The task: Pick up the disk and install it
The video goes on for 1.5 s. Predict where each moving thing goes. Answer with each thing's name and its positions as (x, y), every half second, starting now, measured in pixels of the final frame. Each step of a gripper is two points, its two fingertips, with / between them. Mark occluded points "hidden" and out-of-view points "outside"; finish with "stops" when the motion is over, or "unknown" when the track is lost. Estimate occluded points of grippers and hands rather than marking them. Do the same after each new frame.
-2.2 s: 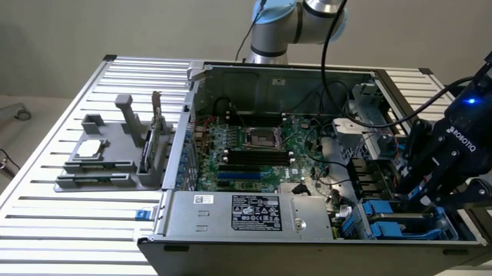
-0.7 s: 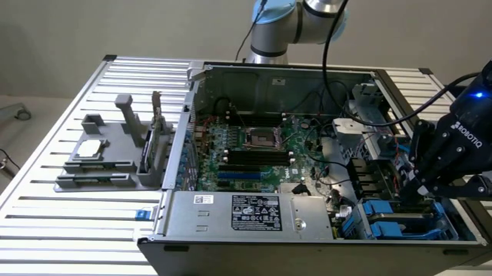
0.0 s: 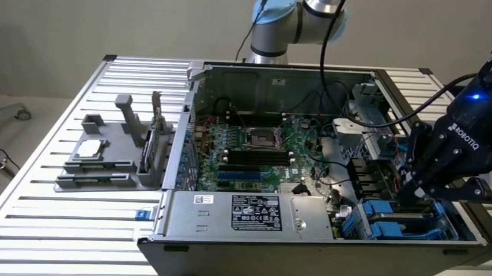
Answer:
gripper: (405, 201)/(405, 201) (398, 202)/(398, 202) (391, 203)/(391, 202) (383, 203)/(383, 202)

